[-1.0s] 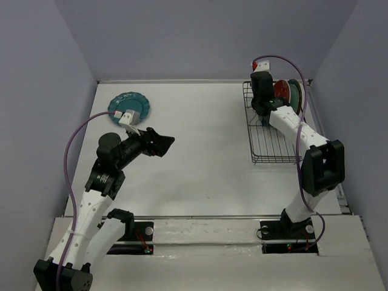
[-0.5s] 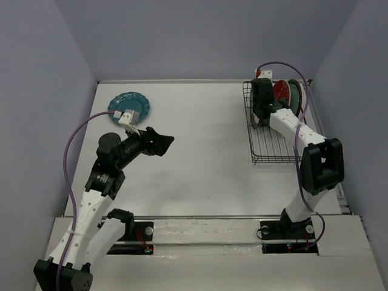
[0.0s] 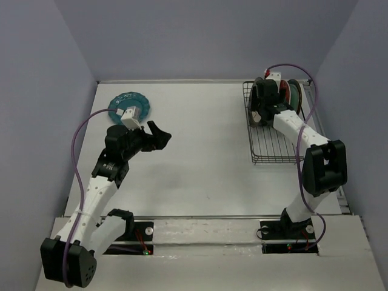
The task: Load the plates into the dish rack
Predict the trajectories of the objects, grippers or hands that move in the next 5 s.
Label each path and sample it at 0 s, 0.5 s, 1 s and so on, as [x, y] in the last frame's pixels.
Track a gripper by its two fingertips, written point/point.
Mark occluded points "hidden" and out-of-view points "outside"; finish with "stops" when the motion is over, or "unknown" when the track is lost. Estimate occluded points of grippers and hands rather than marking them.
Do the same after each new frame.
teal scalloped plate: [129, 109] [129, 109] [129, 109] [129, 108] [132, 104] [140, 105] [172, 101] [195, 119] [204, 126] [235, 100] [256, 79]
robot's left gripper: [153, 135]/[170, 134] [144, 132]/[157, 123] [121, 137]/[128, 122] [121, 126]/[124, 113] [123, 115]/[123, 115] [128, 112]/[128, 112] [152, 110]/[152, 110] [172, 124]/[172, 124] [178, 131]/[181, 129] [150, 124]/[167, 127] [144, 131]/[163, 134]
robot's right gripper: [261, 104]/[277, 106] [259, 91]/[278, 95] [238, 120]/[254, 121] [234, 126]/[248, 124] [233, 126]/[247, 124] [229, 128]/[242, 127] [219, 124]/[230, 125] [212, 127]/[221, 128] [212, 127]/[214, 127] [244, 99]/[247, 99] [265, 77]/[269, 76]

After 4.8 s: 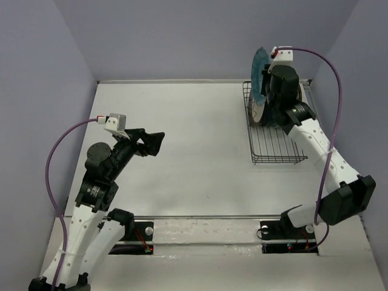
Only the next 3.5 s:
teal scalloped plate: [261, 76] [250, 82] [249, 92] [248, 101] [248, 104] stops
robot's right gripper: [266, 77]/[270, 77] [261, 82]/[264, 81] [258, 91]/[261, 90] [255, 102]/[258, 101] [256, 102]/[259, 102] [248, 101]/[262, 102] [244, 91]/[263, 92] [250, 101]/[269, 100]

